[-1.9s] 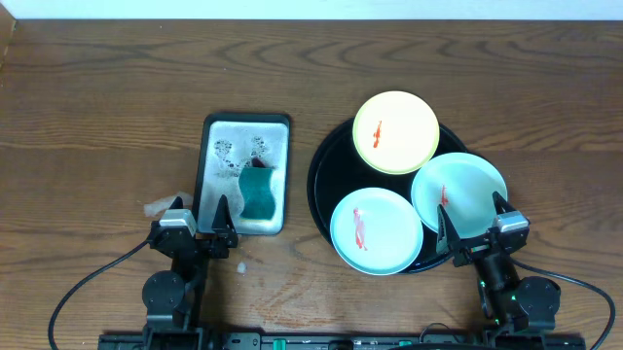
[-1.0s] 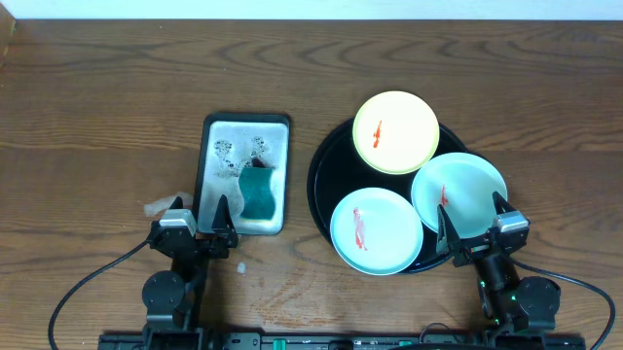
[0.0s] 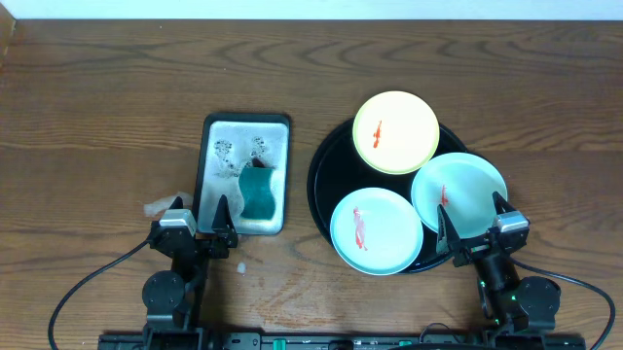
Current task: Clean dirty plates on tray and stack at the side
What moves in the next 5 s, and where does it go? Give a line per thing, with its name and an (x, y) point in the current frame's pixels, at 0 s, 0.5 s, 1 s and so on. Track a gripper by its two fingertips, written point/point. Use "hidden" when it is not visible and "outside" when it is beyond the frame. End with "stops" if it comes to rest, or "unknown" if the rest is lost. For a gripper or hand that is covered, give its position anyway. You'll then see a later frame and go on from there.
light blue plate with long smear: (377, 231) (377, 231) (377, 231) (377, 231) (377, 231) (377, 231) (377, 231) (377, 231) (377, 231) (368, 227) (370, 220)
light blue plate with small smear: (458, 195) (458, 195) (458, 195) (458, 195) (458, 195) (458, 195) (458, 195) (458, 195) (458, 195) (457, 240) (486, 248)
robot's left gripper: (182, 199)/(223, 198) (182, 199)/(223, 198) (182, 199)/(223, 198) (182, 198)/(223, 197) (195, 189)/(235, 195) (196, 186)/(235, 178) (218, 203)/(252, 190) (241, 197)/(267, 192) (254, 196)/(257, 195) (243, 193)/(259, 190) (240, 195)/(261, 191)
robot's right gripper: (440, 206)/(491, 195) (440, 206)/(491, 195) (440, 206)/(491, 195) (440, 206)/(491, 195) (437, 207)/(488, 190) (437, 167)/(485, 155) (424, 154)/(463, 154) (405, 189)/(441, 187) (406, 221)/(436, 224) (408, 233)/(412, 234) (410, 211)/(415, 212)

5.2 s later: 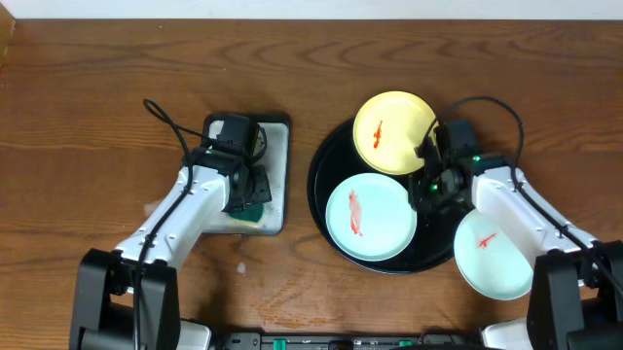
green and yellow sponge: (250, 197) (250, 197) (250, 197) (250, 197) (248, 199) (265, 197) (323, 189) (371, 205) (342, 206) (369, 195) (388, 208)
yellow plate: (396, 132) (396, 132) (396, 132) (396, 132) (396, 132) (396, 132) (396, 132) (398, 132) (402, 134) (415, 132) (415, 132)
robot's left gripper: (239, 195)/(262, 191) (236, 196)/(264, 191) (235, 199)/(265, 194) (234, 198)/(267, 192) (248, 197)/(253, 196) (248, 196)/(250, 195) (327, 184)/(329, 183) (372, 206)/(374, 205) (335, 202)/(337, 202) (376, 193)/(378, 192) (391, 209)/(393, 209)
robot's right gripper: (410, 199)/(417, 199) (424, 200)/(435, 203) (403, 207)/(415, 207) (412, 209)/(412, 209) stops

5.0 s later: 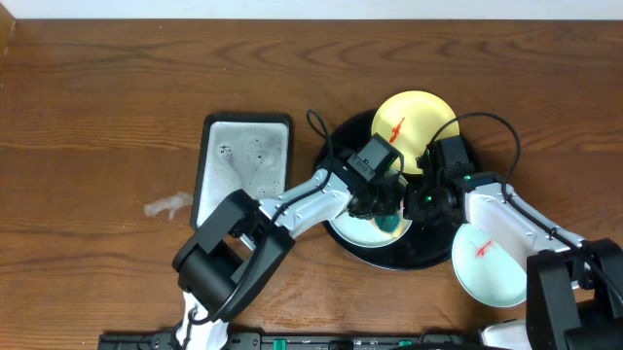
green and yellow sponge: (388, 208) (342, 202) (356, 193) (353, 196) (349, 200) (326, 200) (275, 194) (235, 190) (238, 196) (240, 201) (240, 201)
light blue plate with long smear: (369, 205) (366, 203) (366, 200) (367, 201) (367, 202) (371, 201) (379, 198) (385, 193) (384, 182) (383, 173) (384, 174)
robot's left gripper: (391, 209)/(393, 209) (333, 196)/(335, 196) (358, 190)/(361, 189) (397, 205)/(399, 205) (370, 213)/(372, 213) (331, 184)/(334, 184) (267, 156)/(270, 156) (226, 183)/(242, 178) (215, 176)/(252, 165) stops
robot's right gripper: (410, 209)/(410, 209) (407, 210)/(407, 210) (408, 210)/(408, 210) (414, 208)/(414, 208) (413, 209)/(413, 209) (410, 210)/(410, 210) (418, 216)/(418, 216) (433, 182)/(433, 182) (429, 167)/(429, 167) (413, 169)/(413, 169) (414, 168)/(414, 168)

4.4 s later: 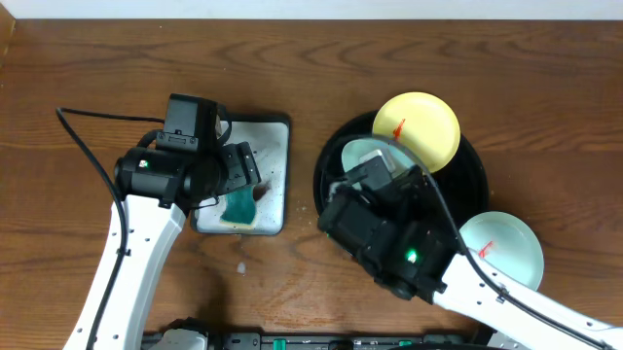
light blue plate with long smear: (383, 173) (384, 174) (385, 175) (386, 176) (386, 176) (386, 176) (390, 177) (390, 180) (398, 187) (514, 144) (563, 176)
robot's right gripper: (416, 169)/(416, 169) (414, 168)/(414, 168) (414, 168)/(414, 168) (414, 168)/(414, 168) (414, 168)/(414, 168) (414, 168)/(414, 168) (424, 171)/(424, 171) (425, 173)/(425, 173) (437, 179)/(437, 179) (562, 169)/(562, 169) (594, 205)/(599, 215)

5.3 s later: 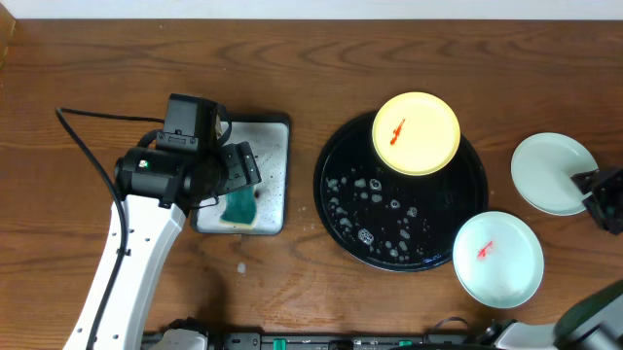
light blue plate with small smear: (497, 260) (497, 260) (497, 260) (497, 260) (497, 260) (497, 260) (497, 260) (497, 240) (483, 227) (429, 225) (391, 220)
robot's right gripper: (577, 177)/(588, 198) (528, 220)/(547, 239) (506, 204)/(521, 219) (444, 225)/(464, 229) (446, 221)/(466, 226) (521, 216)/(545, 239) (539, 253)/(561, 279) (535, 271)/(540, 277) (515, 261)/(515, 261) (471, 235)/(471, 235) (430, 211)/(430, 211)

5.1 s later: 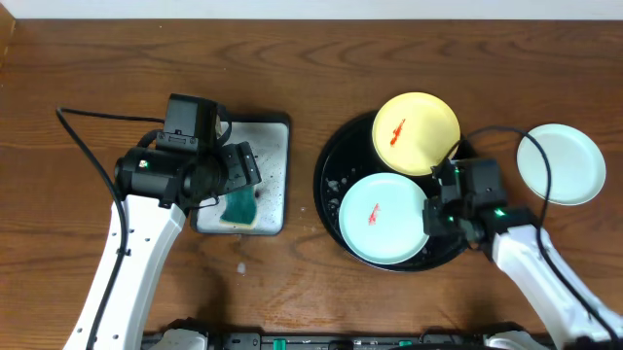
green and yellow sponge: (240, 201) (240, 201) (240, 201) (240, 203) (240, 205) (240, 207) (248, 183) (307, 184) (365, 205) (384, 222) (366, 219)
robot's left gripper: (212, 178)/(253, 166) (211, 177)/(254, 164) (216, 190)/(254, 179) (240, 197)/(244, 196) (226, 197)/(252, 192) (241, 202)/(243, 201) (248, 179)/(250, 179) (308, 178)/(310, 178) (374, 198)/(377, 198) (392, 225)/(394, 225) (349, 208)/(351, 208)
robot's right gripper: (428, 210)/(428, 210) (426, 171)/(446, 169) (415, 176)/(436, 173) (416, 183)/(436, 181) (428, 191)/(449, 190) (438, 216)/(456, 218) (425, 222)/(437, 224) (427, 225)/(430, 226) (430, 224)/(430, 224) (430, 224)/(430, 224) (422, 227)/(422, 227)

